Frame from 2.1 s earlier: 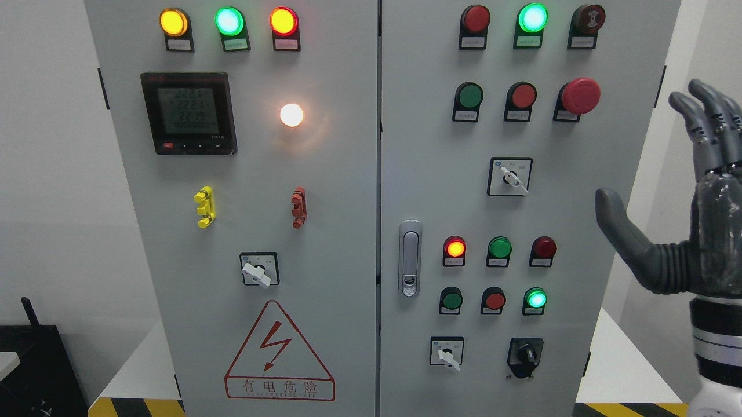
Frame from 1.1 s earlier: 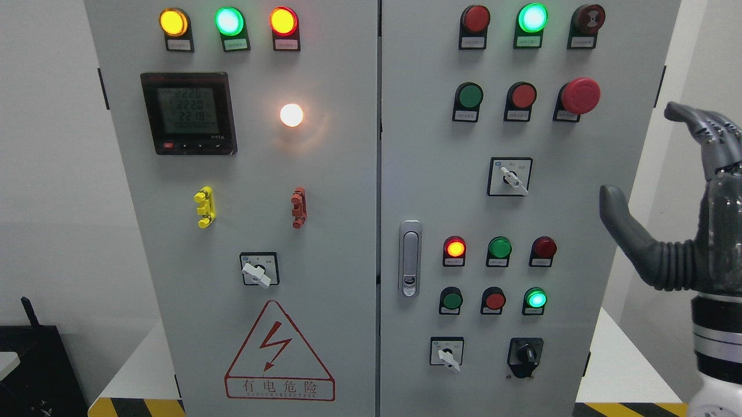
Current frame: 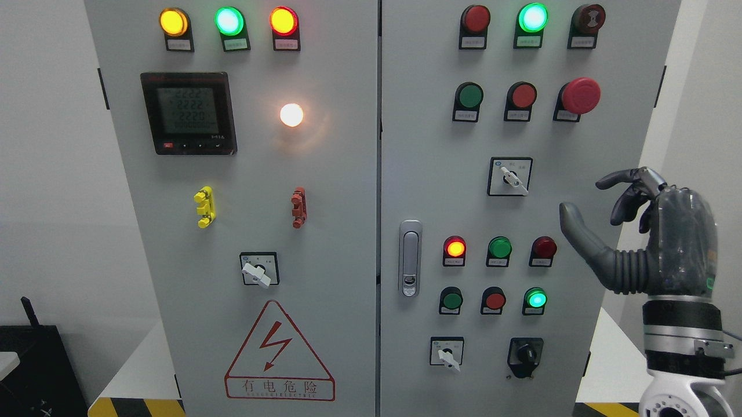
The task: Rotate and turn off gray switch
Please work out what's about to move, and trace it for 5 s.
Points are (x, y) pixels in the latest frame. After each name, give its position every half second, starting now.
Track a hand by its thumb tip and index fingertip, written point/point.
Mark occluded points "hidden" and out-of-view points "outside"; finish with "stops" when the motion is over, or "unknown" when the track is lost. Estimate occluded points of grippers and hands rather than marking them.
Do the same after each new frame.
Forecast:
gray five-fingered robot hand: (566, 205)/(597, 185) (547, 205)/(578, 191) (533, 197)/(564, 188) (524, 191)/(554, 185) (517, 188)/(547, 183) (511, 186)/(540, 181) (507, 185)/(535, 181) (503, 184)/(532, 179) (501, 182)/(529, 180) stops

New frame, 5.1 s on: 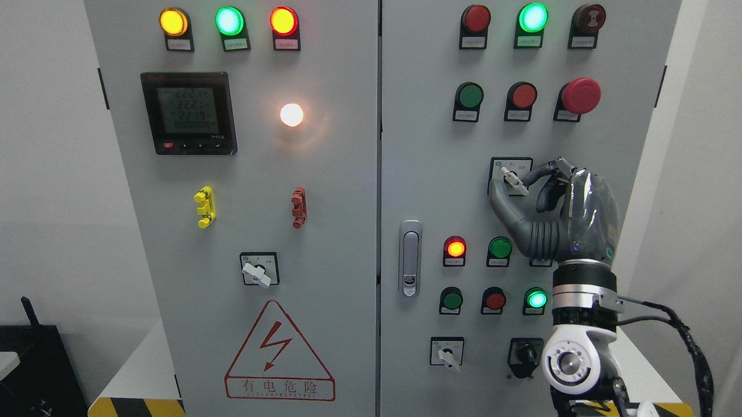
gray five-fingered robot hand: (495, 180)/(523, 182) (494, 178)/(522, 181) (494, 177)/(521, 181) (497, 176)/(521, 182) (498, 176)/(522, 183) (499, 175)/(522, 183) (498, 175)/(522, 184) (497, 174)/(521, 185) (499, 173)/(520, 188) (502, 173)/(519, 191) (507, 168)/(522, 191)

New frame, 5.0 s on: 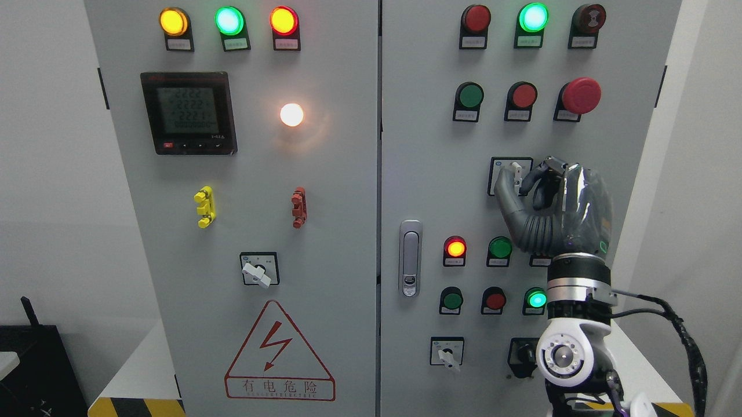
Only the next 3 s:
gray five-fingered robot hand: (507, 168)/(522, 191) (504, 168)/(521, 190) (512, 185)/(530, 196) (520, 202)/(540, 202) (530, 225)/(551, 208) (541, 257)/(563, 214) (546, 266)/(599, 180)

